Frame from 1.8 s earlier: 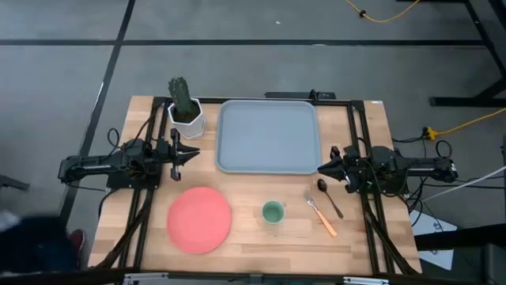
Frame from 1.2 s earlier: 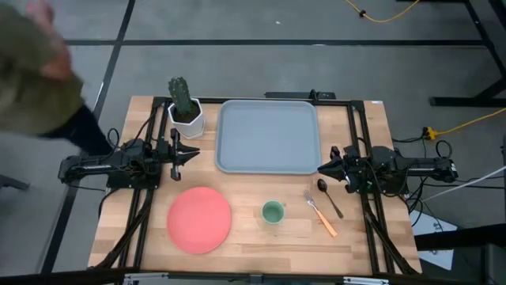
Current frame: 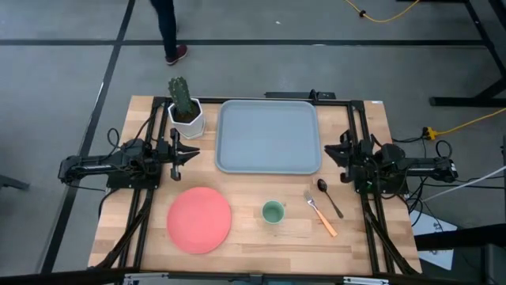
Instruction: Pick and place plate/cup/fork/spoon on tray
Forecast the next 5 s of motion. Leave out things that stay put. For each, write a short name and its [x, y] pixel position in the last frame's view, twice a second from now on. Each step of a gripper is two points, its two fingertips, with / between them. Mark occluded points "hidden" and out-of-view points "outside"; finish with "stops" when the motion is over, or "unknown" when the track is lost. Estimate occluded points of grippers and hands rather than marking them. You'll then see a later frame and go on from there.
dark metal spoon: [330, 198] [330, 198] [330, 198] [330, 198] [330, 198] [330, 198] [330, 198] [330, 198] [330, 198] [330, 198] [321, 177]
robot's left gripper: [199, 150]/[199, 152] [193, 141]/[193, 143] [191, 154]/[190, 156] [192, 154]/[191, 156] [192, 152]/[192, 154] [192, 152]/[192, 154] [193, 152]/[192, 155] [193, 152]/[192, 155] [193, 150]/[193, 152] stops
robot's right gripper: [325, 149]/[325, 146] [327, 145]/[327, 142] [372, 163]/[371, 159] [334, 171]/[335, 169] [333, 190]/[335, 188] [317, 192]/[319, 191] [316, 192]/[320, 188] [317, 189]/[321, 186] [326, 197]/[331, 192] [327, 198]/[327, 198] [313, 181]/[313, 181]

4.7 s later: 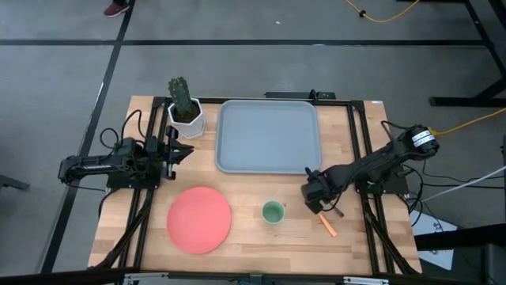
dark metal spoon: [329, 196] [314, 161] [301, 136] stops
robot's right gripper: [324, 198]/[324, 198] [301, 148]/[301, 148] [300, 133]/[300, 133] [302, 139]/[303, 139] [301, 138]/[302, 138] [301, 136]/[302, 136] [300, 137]/[301, 137] [300, 138]/[300, 138] [301, 137]/[304, 137] [301, 137]/[304, 137] [296, 141]/[299, 140]

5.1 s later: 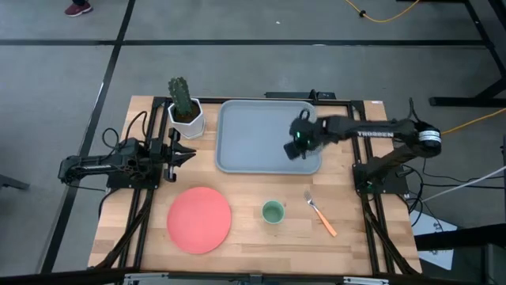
fork with orange handle: [320, 213] [320, 213] [320, 213] [320, 213] hidden [320, 213] [320, 213] [320, 213] [315, 202] [304, 176] [293, 149]
robot's right gripper: [297, 147]/[300, 146] [300, 185]/[303, 183] [298, 210]/[301, 208] [303, 214]/[306, 212] [316, 214]/[319, 212] [317, 214]/[319, 212] [318, 215]/[321, 213] [318, 215]/[320, 213] [311, 201]/[312, 200] [292, 158]/[294, 158] [290, 146]/[292, 146]

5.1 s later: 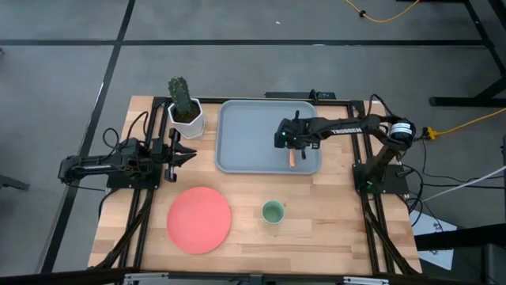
green cup: [273, 212] [273, 212] [273, 212] [273, 212] [273, 212] [273, 212] [273, 212] [273, 212] hidden hidden [251, 125]
robot's right gripper: [290, 145]/[292, 145] [291, 142]/[295, 142] [287, 135]/[291, 135] [271, 173]/[273, 169] [266, 191]/[267, 186] [271, 206]/[272, 201] [274, 203]/[275, 198] [274, 204]/[275, 199] [271, 200]/[273, 196] [267, 171]/[267, 171] [261, 121]/[261, 121]

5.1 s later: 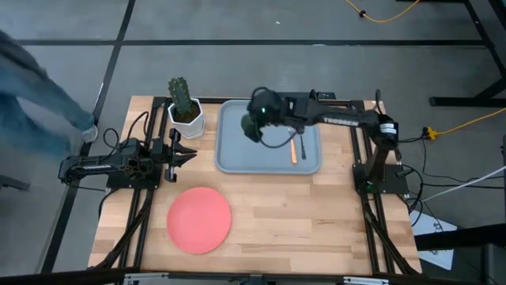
green cup: [251, 125] [264, 105] [280, 104] [280, 109] stops
robot's right gripper: [251, 116]/[251, 116] [263, 99]/[263, 99] [285, 103]/[285, 103] [284, 108]/[286, 106] [283, 106]/[285, 105] [283, 98]/[285, 97] [290, 144]/[292, 142] [290, 176]/[290, 173] [302, 197]/[302, 194] [312, 184]/[312, 181] [321, 182]/[320, 179]

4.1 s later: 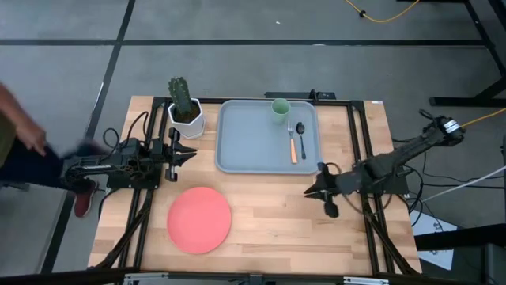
robot's left gripper: [196, 151]/[196, 153] [196, 151]/[196, 153] [196, 150]/[196, 152] [196, 150]/[196, 152] [196, 150]/[196, 152] [196, 151]/[196, 153] [195, 156]/[194, 158] [213, 173]/[213, 175] [221, 188]/[220, 190] [222, 188]/[220, 194] [220, 191]/[217, 197]
robot's right gripper: [304, 197]/[304, 194] [314, 183]/[314, 180] [322, 181]/[321, 178] [320, 162]/[320, 159] [320, 174]/[320, 171] stops

